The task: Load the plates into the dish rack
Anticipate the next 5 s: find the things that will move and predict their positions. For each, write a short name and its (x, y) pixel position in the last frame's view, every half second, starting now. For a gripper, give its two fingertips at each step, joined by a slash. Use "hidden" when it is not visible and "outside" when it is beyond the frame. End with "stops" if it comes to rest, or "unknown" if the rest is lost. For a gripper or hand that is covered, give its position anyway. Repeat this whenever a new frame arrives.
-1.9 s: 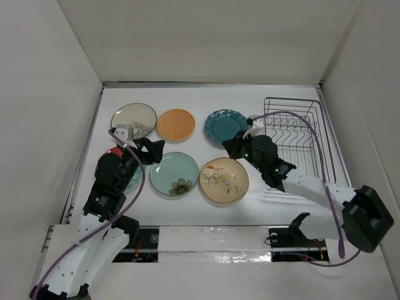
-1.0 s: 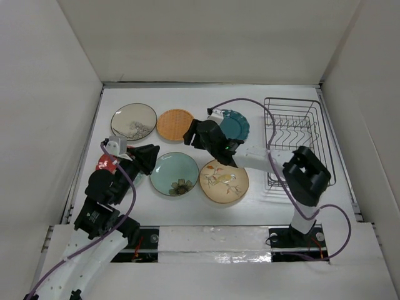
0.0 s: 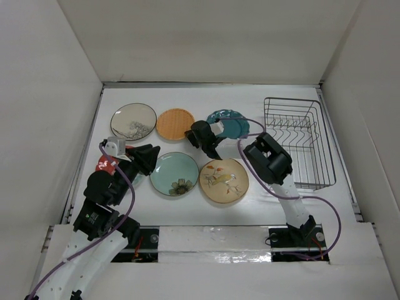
orange woven plate: (176, 124) (191, 119) (293, 98) (326, 106) (320, 119) (314, 124) (314, 127) stops
light green flower plate: (174, 174) (174, 174) (174, 174) (174, 174) (174, 174) (174, 174) (174, 174) (174, 174) (174, 174) (173, 179) (184, 155)
robot's left gripper: (152, 144)/(159, 146) (153, 144)/(159, 146) (153, 147)/(159, 149) (151, 150)/(158, 154) (153, 151)/(160, 155) (154, 152)/(160, 155) (157, 152)/(160, 153) (158, 149)/(162, 151) (158, 147)/(164, 149) stops
robot's right gripper: (187, 133)/(188, 134) (196, 123)/(196, 124) (305, 89)/(305, 90) (335, 109)/(335, 109) (333, 115)/(333, 115) (323, 121)/(327, 122) (315, 105)/(315, 105) (200, 153)/(208, 149) (190, 163)/(197, 160) (188, 166)/(188, 166) (193, 151)/(193, 151)

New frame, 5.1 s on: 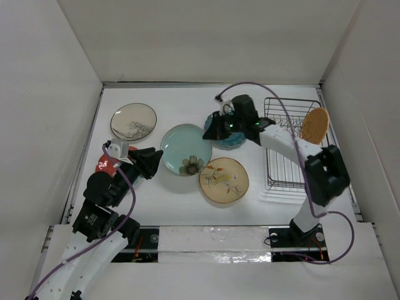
light green flower plate: (186, 149) (288, 96) (311, 108) (309, 121) (309, 126) stops
dark teal scalloped plate: (227, 128) (227, 128) (227, 128) (227, 128) (227, 128) (227, 128) (227, 128) (227, 128) (216, 130) (194, 133) (186, 136)
robot's right gripper: (203, 137)/(203, 137) (305, 98)/(305, 98) (338, 101)/(338, 101) (326, 113)/(326, 113) (311, 117)/(322, 118) (269, 98)/(269, 98) (226, 117)/(244, 115) (233, 122)/(251, 120) (224, 126)/(235, 126) (208, 131)/(213, 132) (204, 133)/(204, 133)

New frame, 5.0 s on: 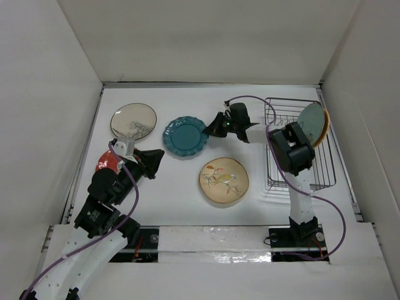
dark teal scalloped plate: (186, 136) (209, 124) (265, 96) (307, 99) (311, 111) (309, 120) (308, 123) (303, 125) stops
robot's left gripper: (162, 149)/(164, 150) (162, 149)/(164, 150) (161, 151)/(163, 151) (161, 154)/(163, 155) (161, 155)/(163, 156) (161, 154)/(163, 156) (163, 155)/(165, 156) (164, 155)/(166, 156) (164, 154)/(165, 154) (146, 147)/(147, 147) (149, 146)/(152, 147)
robot's right gripper: (204, 133)/(204, 133) (207, 125)/(207, 125) (276, 96)/(276, 96) (328, 94)/(328, 94) (328, 101)/(328, 101) (322, 103)/(322, 103) (316, 109)/(317, 109) (299, 113)/(315, 115) (274, 98)/(274, 98) (165, 156)/(177, 153) (141, 162)/(152, 162)

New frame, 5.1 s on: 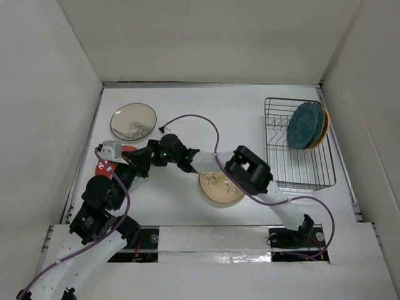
red and teal plate: (120, 169) (121, 169) (168, 152) (293, 94) (301, 113) (301, 115) (303, 117) (296, 124) stops
robot's left gripper: (149, 146)/(152, 147) (148, 147)/(150, 147) (144, 148)/(147, 149) (148, 150)/(151, 151) (150, 151)/(153, 152) (150, 151)/(153, 152) (152, 151)/(155, 152) (157, 151)/(161, 152) (164, 152)/(169, 153) (169, 153)/(175, 154) (171, 156)/(178, 158)
robot's right gripper: (138, 161)/(148, 162) (137, 167)/(138, 167) (178, 140)/(178, 140) (314, 97)/(314, 97) (315, 105)/(316, 105) (315, 105)/(316, 105) (317, 107)/(318, 107) (300, 117)/(313, 119) (291, 105)/(314, 114) (272, 108)/(294, 115) (250, 104)/(273, 112)

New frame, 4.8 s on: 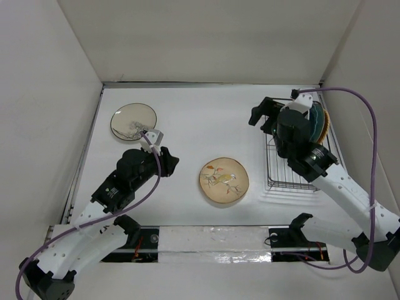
tan bird plate: (224, 180) (224, 180) (224, 180) (224, 180) (224, 180) (227, 181) (210, 172) (209, 173) (208, 174) (218, 163) (266, 126)
robot's left gripper: (171, 156)/(178, 158) (170, 156)/(178, 158) (174, 157)/(175, 157) (183, 161)/(193, 159) (195, 177)/(204, 176) (208, 176)/(210, 176) (187, 162)/(189, 162) (186, 165)/(187, 165) (186, 164)/(188, 164) (174, 144)/(187, 145) (146, 146)/(163, 146)
robot's right gripper: (255, 107)/(277, 114) (255, 106)/(268, 110) (247, 128)/(247, 128) (237, 150)/(238, 150) (224, 159)/(228, 157) (225, 158)/(229, 156) (224, 158)/(240, 152) (218, 170)/(231, 165) (219, 165)/(220, 165) (228, 161)/(229, 161) (279, 119)/(281, 120)

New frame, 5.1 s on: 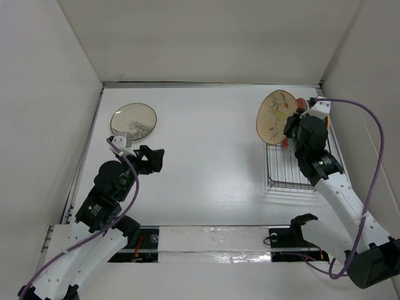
tan bird plate: (277, 118) hidden hidden (286, 125) stops
grey tree-pattern plate: (134, 122) (134, 122) (134, 122) (134, 122) (134, 122) (134, 122) (134, 122) (134, 122) (136, 120) (139, 126) (154, 127)
robot's left gripper: (146, 149)/(163, 149) (146, 149)/(163, 151) (145, 149)/(162, 151) (146, 148)/(163, 149) (161, 142)/(162, 142) (166, 127)/(172, 125) (123, 128)/(130, 118) (125, 142)/(130, 131) (132, 136)/(133, 135) (134, 140)/(134, 139) (145, 144)/(145, 142)
robot's right gripper: (290, 117)/(293, 117) (309, 112)/(311, 113) (298, 113)/(301, 114) (281, 120)/(296, 123) (269, 110)/(289, 114) (227, 138)/(227, 138) (221, 143)/(221, 143) (220, 143)/(221, 143) (220, 143)/(221, 142) (220, 141)/(224, 140) (195, 134)/(211, 132)

